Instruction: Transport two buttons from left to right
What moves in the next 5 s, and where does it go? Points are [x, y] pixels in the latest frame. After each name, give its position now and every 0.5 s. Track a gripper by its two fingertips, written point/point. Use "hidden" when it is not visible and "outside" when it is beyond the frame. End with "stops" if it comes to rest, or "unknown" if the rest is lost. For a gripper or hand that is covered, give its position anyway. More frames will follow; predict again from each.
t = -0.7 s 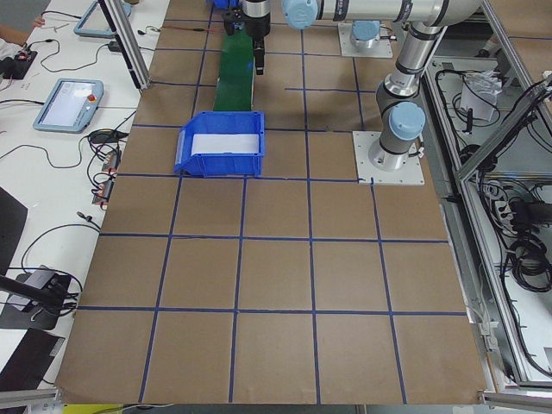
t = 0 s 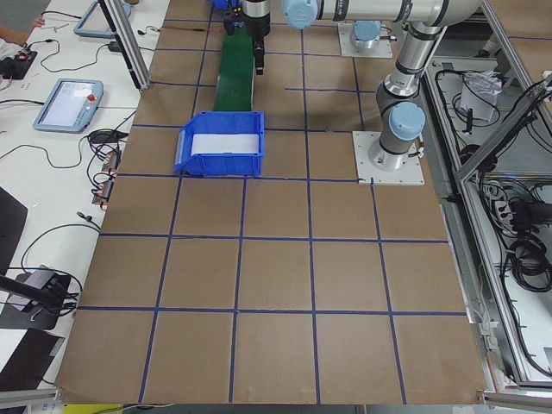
robot's right gripper: [248, 7]/[231, 7] [250, 10]/[233, 9] [249, 10]/[232, 9] [249, 10]/[232, 8] [248, 10]/[232, 10] [242, 6]/[235, 6] outside outside outside outside outside

